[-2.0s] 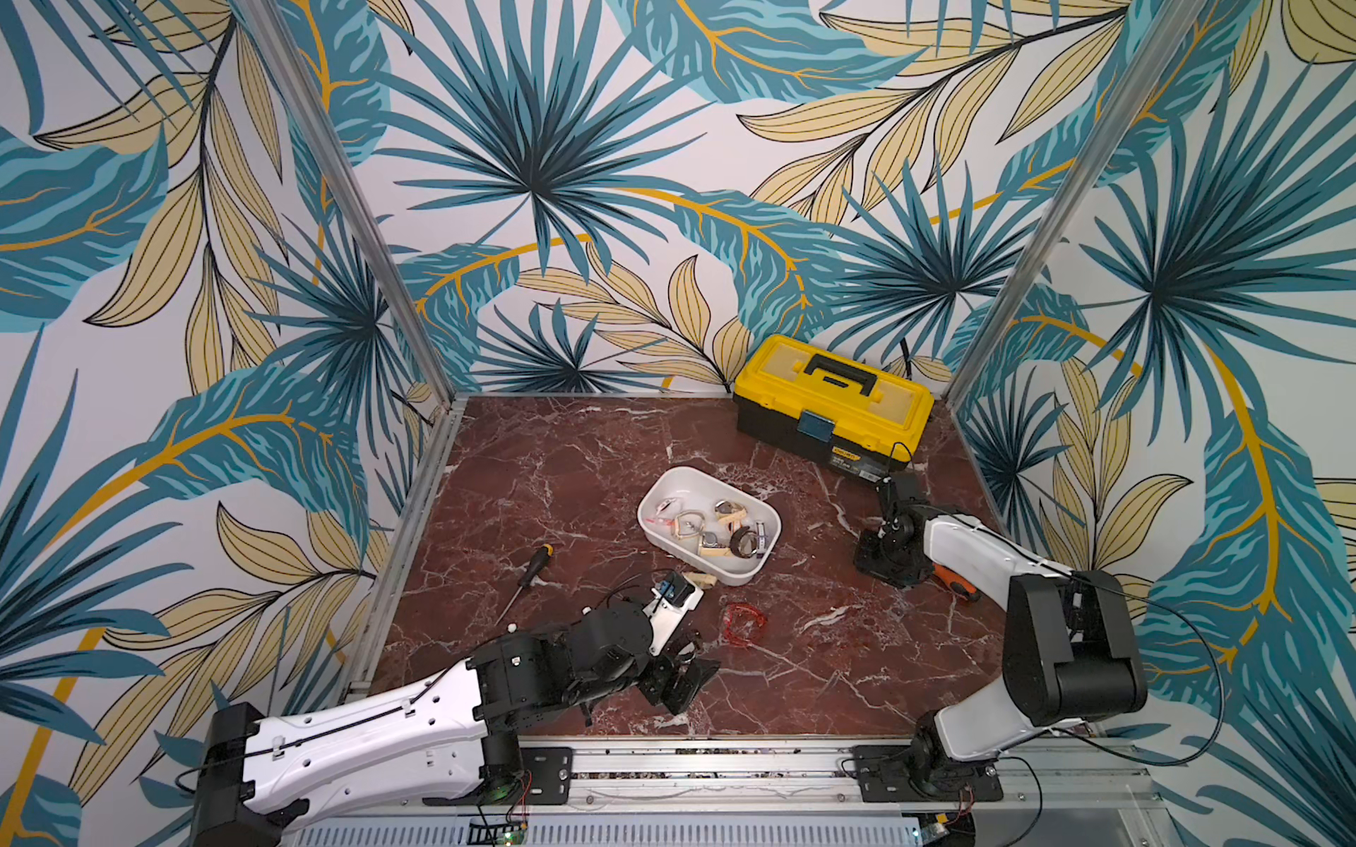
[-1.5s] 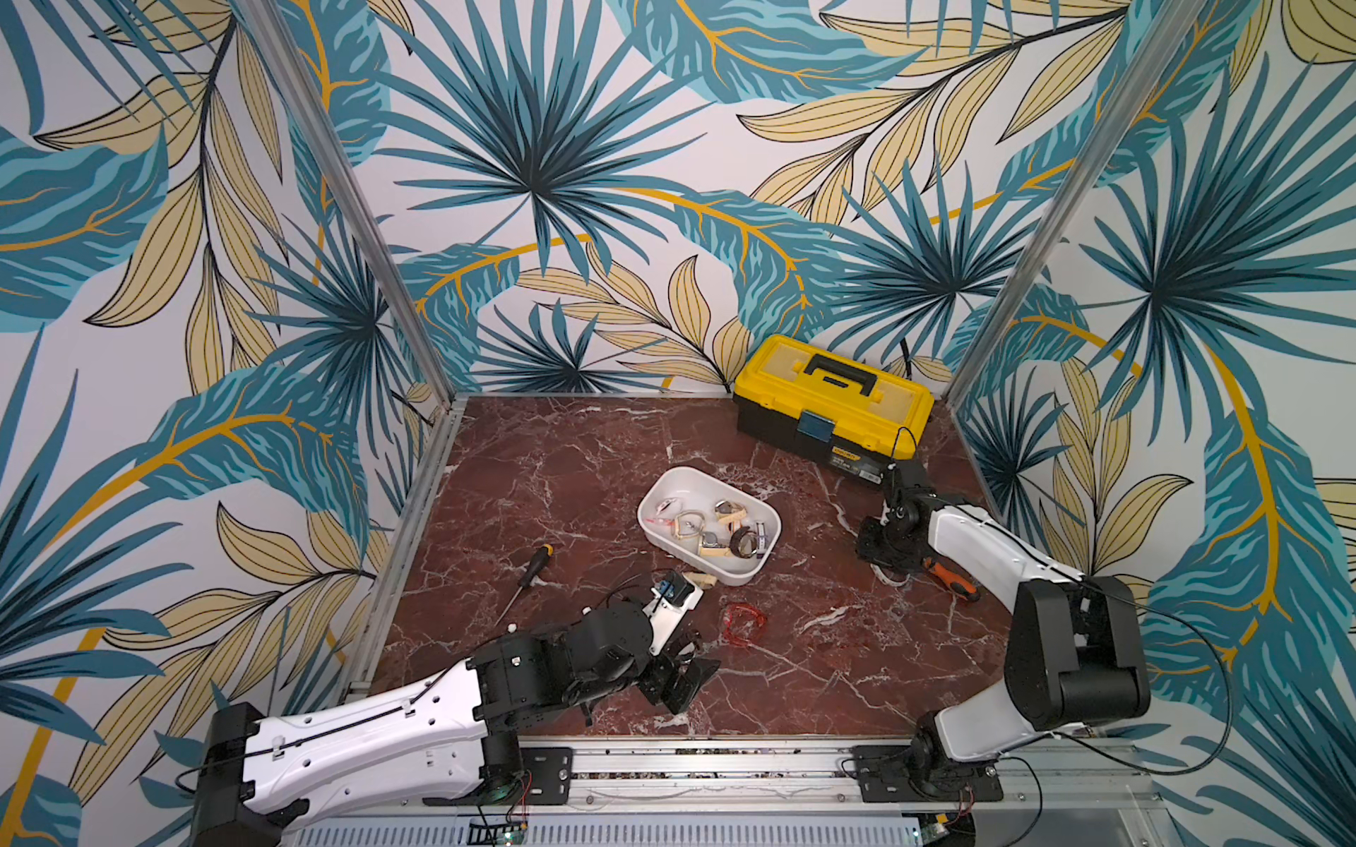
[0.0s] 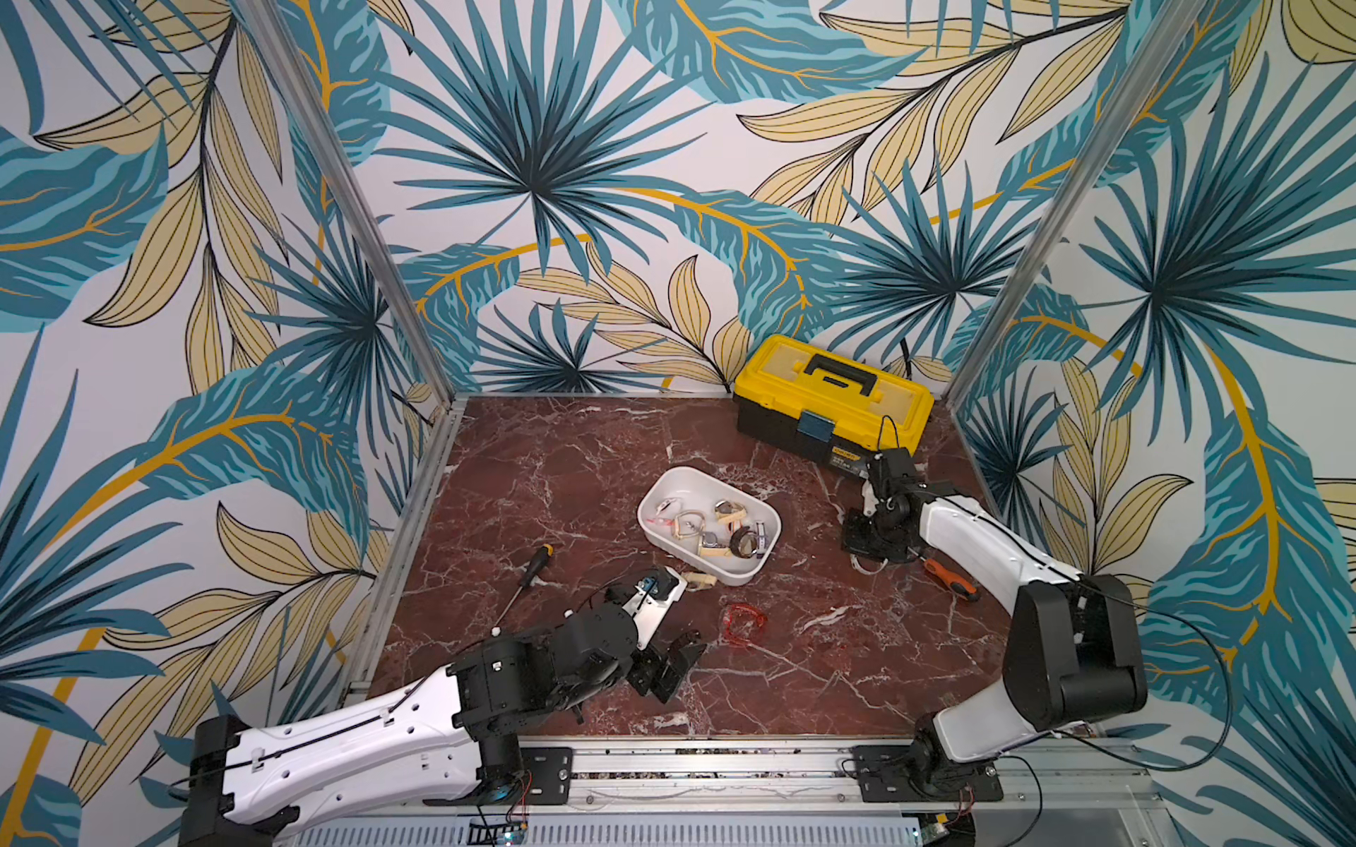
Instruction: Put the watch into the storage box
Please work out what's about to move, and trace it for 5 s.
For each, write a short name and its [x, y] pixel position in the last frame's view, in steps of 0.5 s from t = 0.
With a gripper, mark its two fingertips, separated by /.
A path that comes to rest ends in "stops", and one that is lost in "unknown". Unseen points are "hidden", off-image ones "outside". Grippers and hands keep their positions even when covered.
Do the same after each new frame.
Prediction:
beige watch: [869, 561] hidden hidden hidden hidden hidden hidden [744, 536] stops
left gripper: [706, 646]/[686, 631] [701, 643]/[677, 628] [696, 641]/[669, 625] [692, 639]/[661, 622] [691, 637]/[659, 620] [691, 637]/[659, 620] [692, 638]/[662, 622] [708, 645]/[681, 631] [746, 661]/[720, 644] [759, 637]/[737, 623] [750, 608]/[727, 595]
right gripper: [858, 553]/[871, 557] [808, 551]/[820, 555] [757, 549]/[770, 554] [724, 550]/[738, 554] [723, 559]/[738, 564] [728, 567]/[746, 570] [740, 552]/[762, 557] [817, 542]/[839, 557] [924, 561]/[949, 587] stops

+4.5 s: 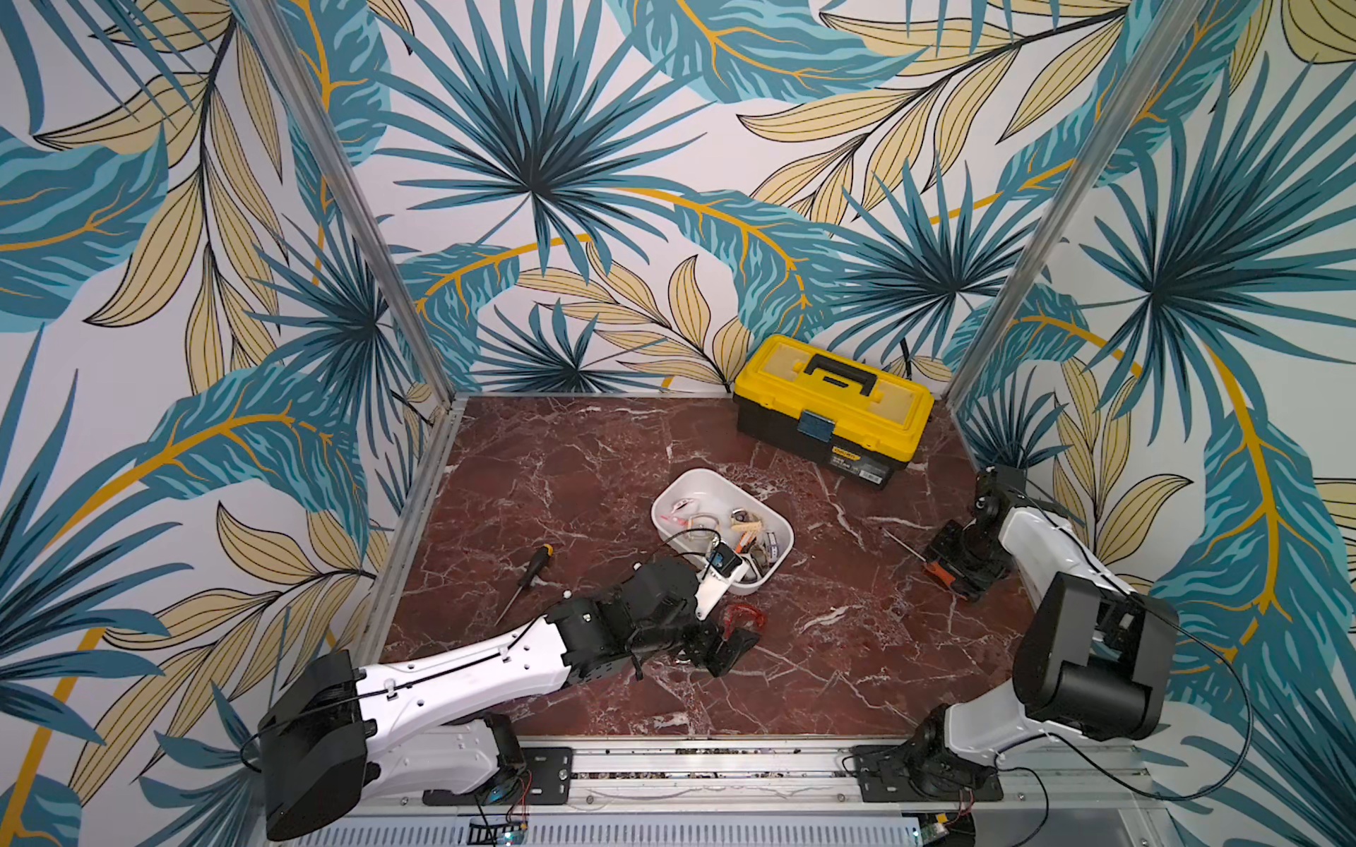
left gripper: [759, 637]/[737, 623] [750, 608]/[727, 595] [744, 614]/[728, 597] [738, 621]/[729, 599] [725, 629]/[717, 607] [728, 631]/[706, 623] [733, 631]/[710, 623] [731, 629]/[713, 623] [729, 627]/[716, 623] [729, 628]/[719, 624] [733, 609]/[724, 605]
right gripper: [928, 555]/[958, 587] [924, 559]/[949, 589] [898, 560]/[919, 584] [872, 561]/[890, 579] [854, 565]/[871, 584] [854, 565]/[871, 584] [851, 567]/[869, 588] [837, 573]/[862, 603] [823, 579]/[855, 619] [819, 581]/[854, 626] [817, 584]/[853, 631]

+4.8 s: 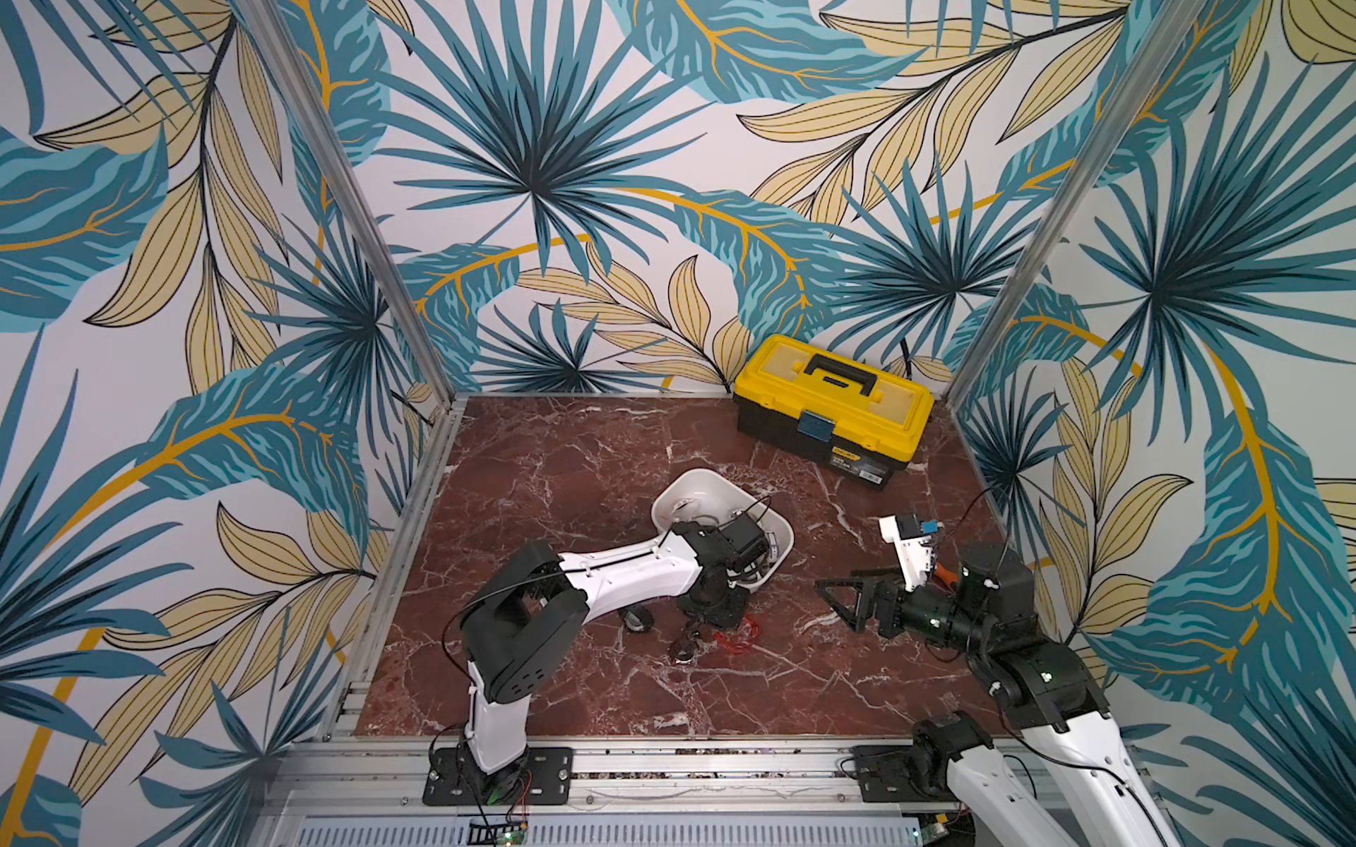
red watch: [735, 629] [752, 576] [736, 548] [720, 521] [710, 504] stops
left gripper: [729, 629]/[720, 625] [739, 580]/[729, 576] [725, 548]/[714, 544] [710, 515]/[700, 512] [698, 510]/[686, 506] [691, 545]/[673, 538] [678, 584]/[661, 571] [652, 624]/[650, 603] stops
right gripper: [818, 582]/[854, 629] [816, 587]/[852, 633] [809, 589]/[845, 633] [803, 591]/[839, 633] [784, 596]/[819, 634] [748, 602]/[781, 636] [707, 613]/[736, 642] [662, 634]/[681, 659] [656, 637]/[674, 660] [656, 639]/[668, 655] [663, 626]/[674, 640]

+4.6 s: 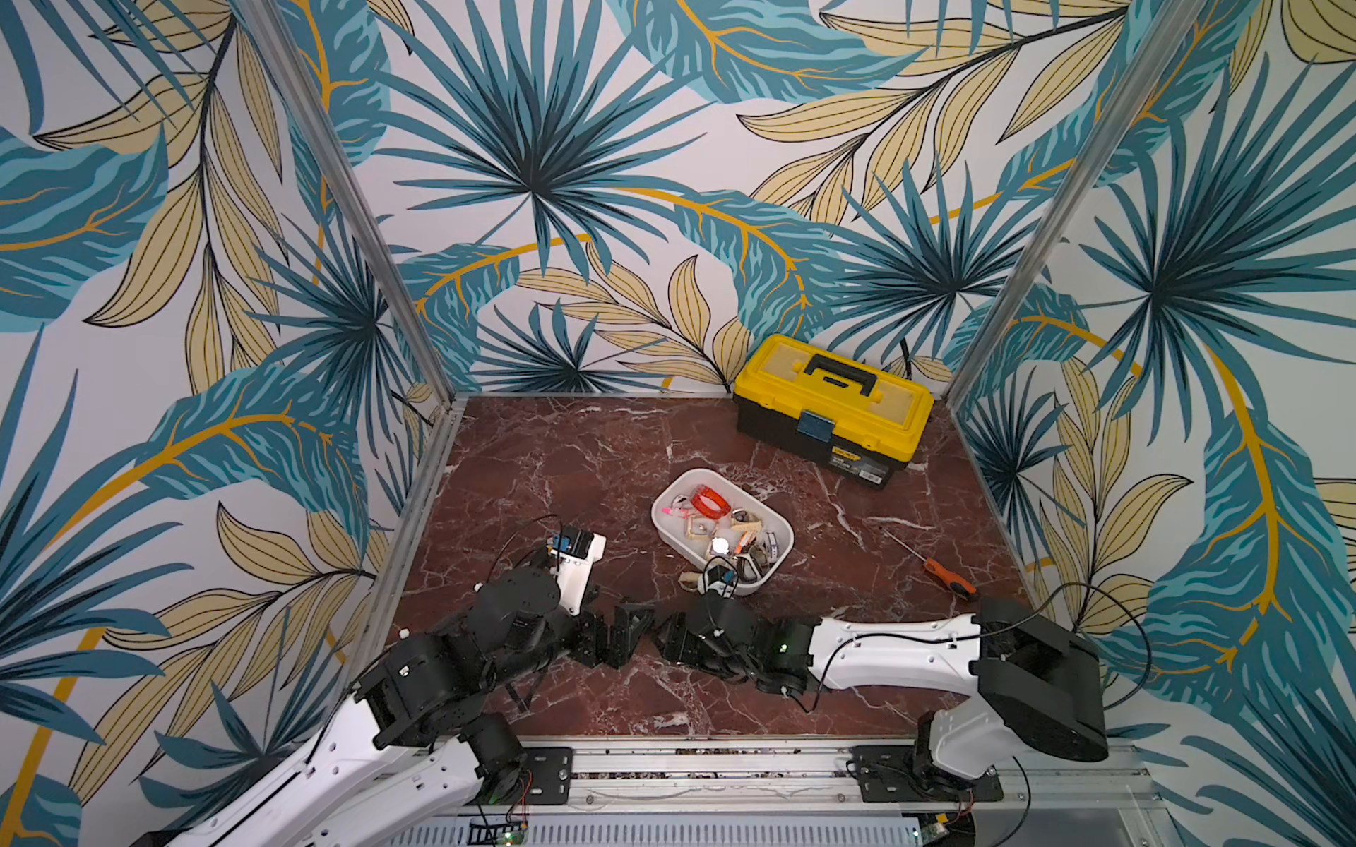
left gripper: [653, 625]/[653, 603] [653, 625]/[653, 604] [653, 625]/[654, 605] [653, 624]/[652, 605] [655, 621]/[642, 602] [657, 619]/[633, 600] [659, 618]/[633, 599] [663, 618]/[634, 599] [672, 638]/[663, 611] [677, 648]/[682, 617] [676, 642]/[675, 607]
right gripper: [657, 639]/[667, 654] [665, 622]/[676, 635] [674, 604]/[684, 616] [682, 584]/[693, 593] [687, 557]/[700, 562] [692, 531]/[707, 531] [693, 531]/[711, 530] [691, 527]/[717, 526] [720, 576]/[747, 596] [756, 620]/[785, 658] [783, 628]/[815, 673]

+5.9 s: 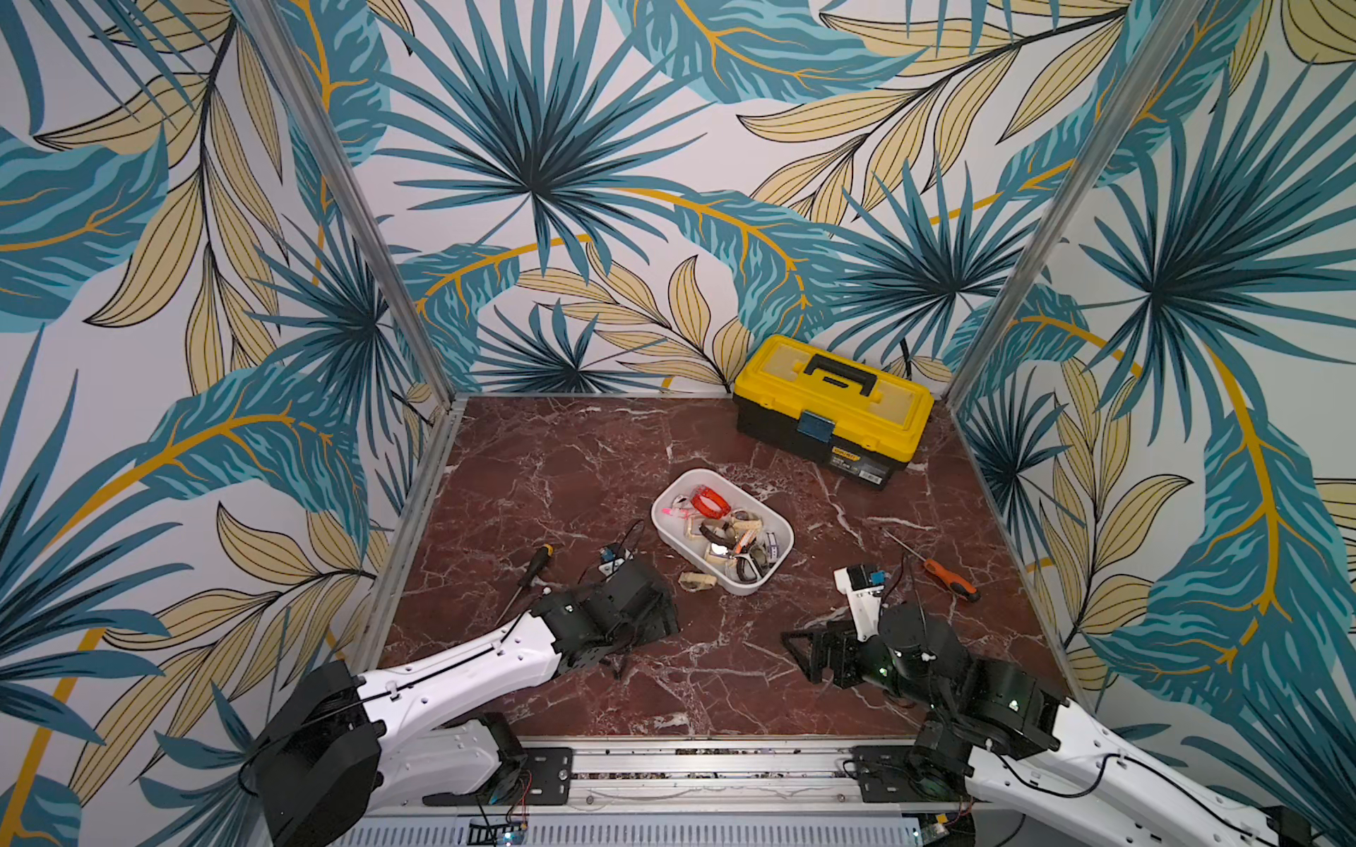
left gripper: [674, 631]/[663, 603] [664, 632]/[649, 609] [656, 625]/[642, 614] [668, 598]/[657, 592] [692, 560]/[681, 553] [705, 541]/[694, 535] [710, 536]/[699, 529] [713, 543]/[694, 531] [701, 540]/[677, 528] [678, 573]/[651, 567] [659, 605]/[626, 606]
right gripper: [782, 635]/[811, 680] [781, 636]/[810, 680] [777, 638]/[805, 680] [779, 637]/[807, 679] [786, 631]/[813, 676] [787, 631]/[814, 676] [786, 633]/[811, 677] [781, 631]/[804, 674] [771, 625]/[793, 666] [718, 600]/[729, 637] [675, 583]/[678, 613]

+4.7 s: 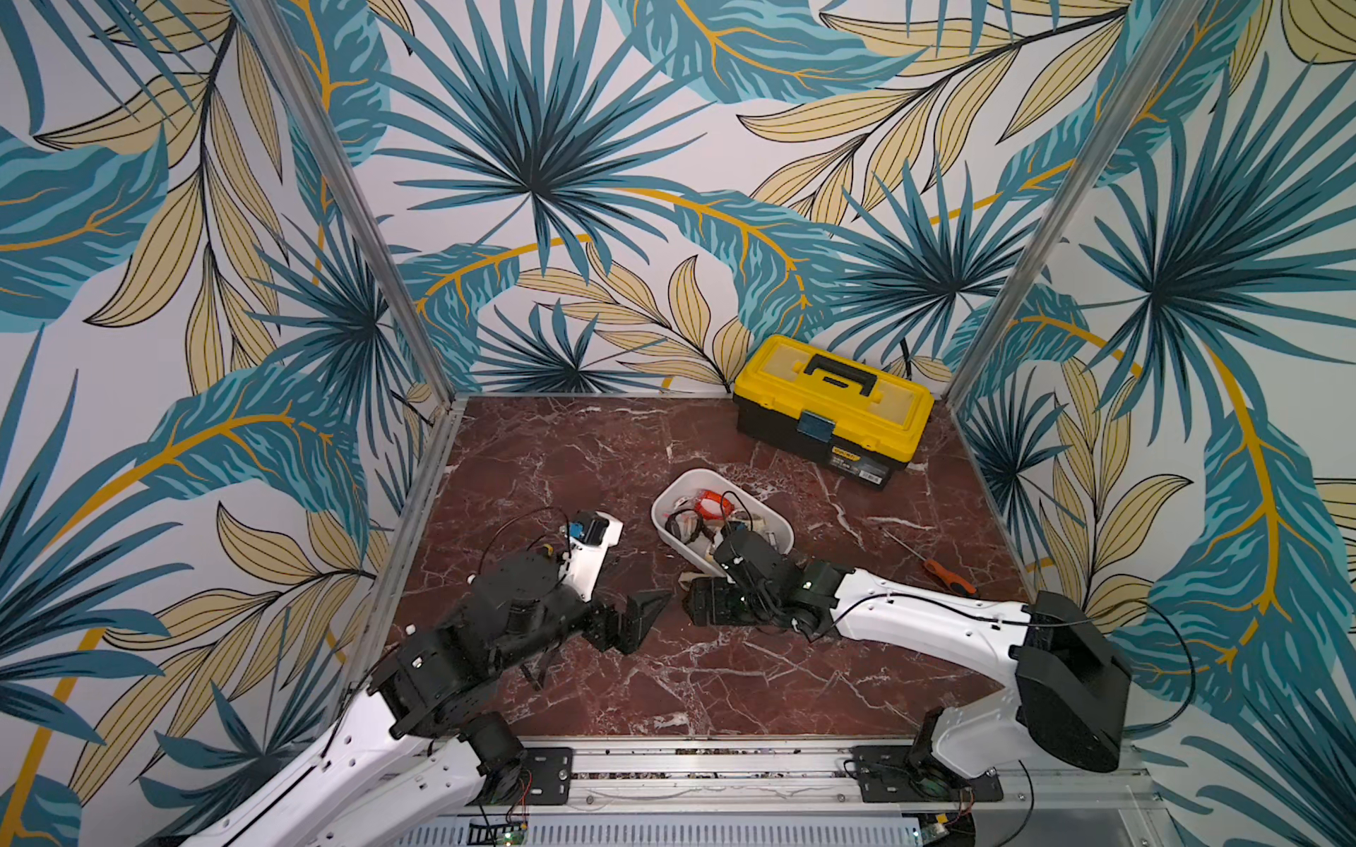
left gripper: [667, 597]/[640, 595] [653, 610]/[617, 614] stops
right gripper: [686, 587]/[691, 620] [667, 580]/[670, 608] [667, 578]/[672, 603] [670, 578]/[675, 601] [673, 578]/[679, 599] [676, 578]/[682, 597] [679, 580]/[686, 599] [680, 584]/[686, 601] [682, 584]/[688, 601] [682, 581]/[689, 596] [682, 575]/[689, 590]

